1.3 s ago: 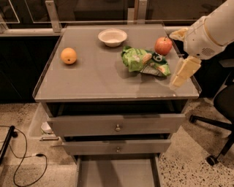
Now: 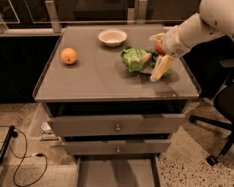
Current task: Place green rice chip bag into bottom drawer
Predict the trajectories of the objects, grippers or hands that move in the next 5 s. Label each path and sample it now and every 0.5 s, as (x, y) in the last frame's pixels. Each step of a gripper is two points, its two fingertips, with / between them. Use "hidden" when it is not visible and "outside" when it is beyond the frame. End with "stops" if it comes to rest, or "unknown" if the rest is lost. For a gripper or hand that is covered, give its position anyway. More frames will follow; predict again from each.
green rice chip bag: (145, 62) (145, 62) (145, 62) (145, 63) (145, 63) (145, 63) (146, 65) (154, 73) (162, 91) (167, 118) (165, 134)
robot gripper with yellow fingers: (150, 39)/(152, 80) (147, 44)/(150, 79) (146, 50)/(144, 72) (146, 53)/(145, 68) (146, 53)/(146, 65) (147, 53)/(147, 65) (150, 54)/(148, 67) (157, 60)/(155, 75) (164, 76)/(164, 92) (169, 104)/(170, 120) (167, 120)/(167, 136)

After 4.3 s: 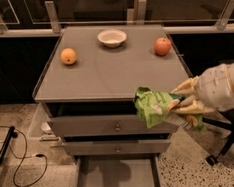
green rice chip bag: (168, 109) (166, 130) (163, 142) (159, 153) (155, 165) (157, 172) (162, 172) (161, 171) (155, 168) (151, 167) (149, 169)
robot gripper with yellow fingers: (169, 95)/(170, 111) (168, 116)/(168, 132) (165, 127)/(165, 144) (161, 141)/(161, 156) (157, 154)/(157, 169) (158, 162)/(157, 175) (161, 164)/(160, 175) (160, 163)/(159, 174) (158, 160)/(156, 171) (153, 159)/(152, 170) (151, 161)/(151, 172)

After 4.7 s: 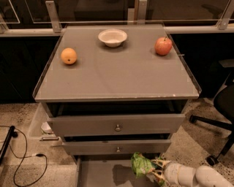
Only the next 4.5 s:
green rice chip bag: (149, 169) (149, 169) (146, 172) (141, 176) (136, 180) (133, 179) stops
robot gripper with yellow fingers: (151, 161)/(151, 172) (150, 162)/(151, 172) (147, 165)/(147, 175) (142, 169)/(142, 178) (137, 172)/(137, 182) (135, 172)/(134, 181) (133, 172)/(132, 181) (133, 171)/(132, 181) (133, 171)/(133, 183) (134, 170)/(133, 186)

